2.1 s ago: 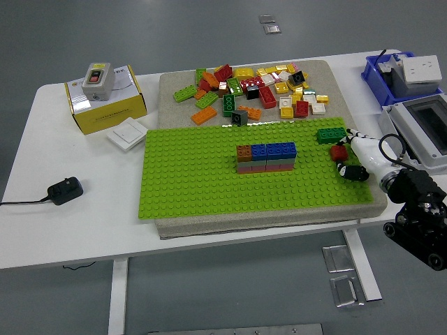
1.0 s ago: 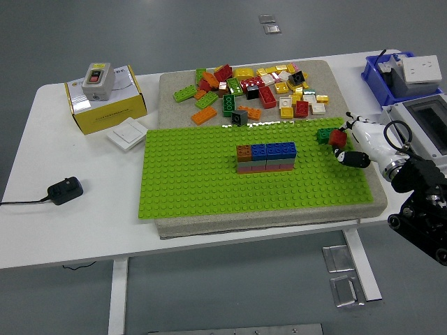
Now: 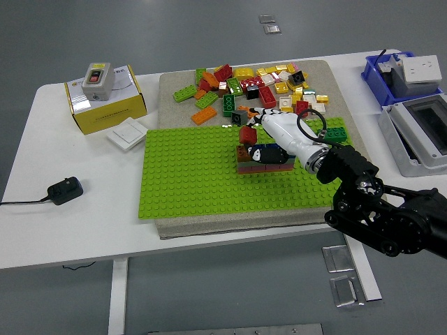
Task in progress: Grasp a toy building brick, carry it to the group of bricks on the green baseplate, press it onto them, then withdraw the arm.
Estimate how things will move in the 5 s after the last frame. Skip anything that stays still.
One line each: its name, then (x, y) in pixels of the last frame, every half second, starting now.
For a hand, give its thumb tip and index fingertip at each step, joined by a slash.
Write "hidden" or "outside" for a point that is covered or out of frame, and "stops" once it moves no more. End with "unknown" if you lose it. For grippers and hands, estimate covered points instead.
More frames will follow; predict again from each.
small red brick: (248, 135) (244, 145) stops
white and black robot hand: (247, 144)/(248, 125) (243, 153)/(244, 135) (243, 154)/(244, 135) (244, 155)/(244, 137) stops

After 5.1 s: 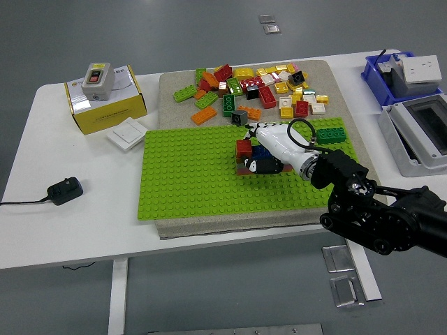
white and black robot hand: (243, 157)/(244, 140) (242, 157)/(243, 139) (242, 156)/(240, 137) (242, 155)/(241, 136) (242, 155)/(240, 136) (242, 156)/(241, 137) (243, 157)/(242, 137) (244, 156)/(242, 137) (243, 149)/(239, 131) (242, 144)/(237, 126) (239, 147)/(238, 133)

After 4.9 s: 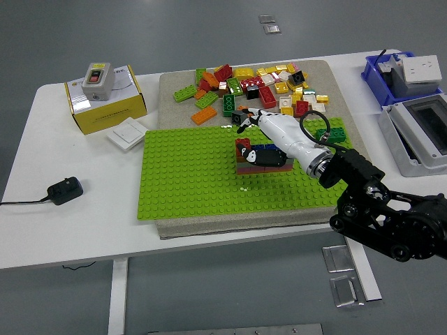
white and black robot hand: (239, 146)/(238, 132) (237, 149)/(239, 137) (242, 156)/(242, 142) (245, 157)/(245, 144) (242, 157)/(243, 144) (244, 158)/(244, 144) (242, 161)/(242, 145) (238, 154)/(239, 141) (243, 134)/(244, 122) (283, 112)/(284, 102) (342, 106)/(348, 88)

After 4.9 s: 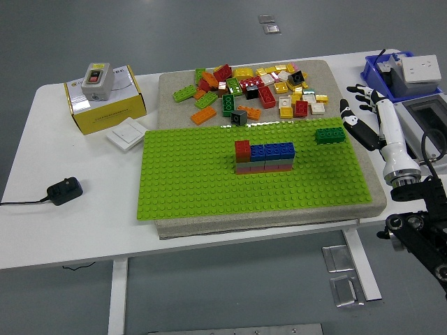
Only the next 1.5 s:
white and black robot hand: (344, 101)/(348, 89) (337, 123)/(350, 87) (333, 136)/(341, 102) (330, 142)/(336, 110)

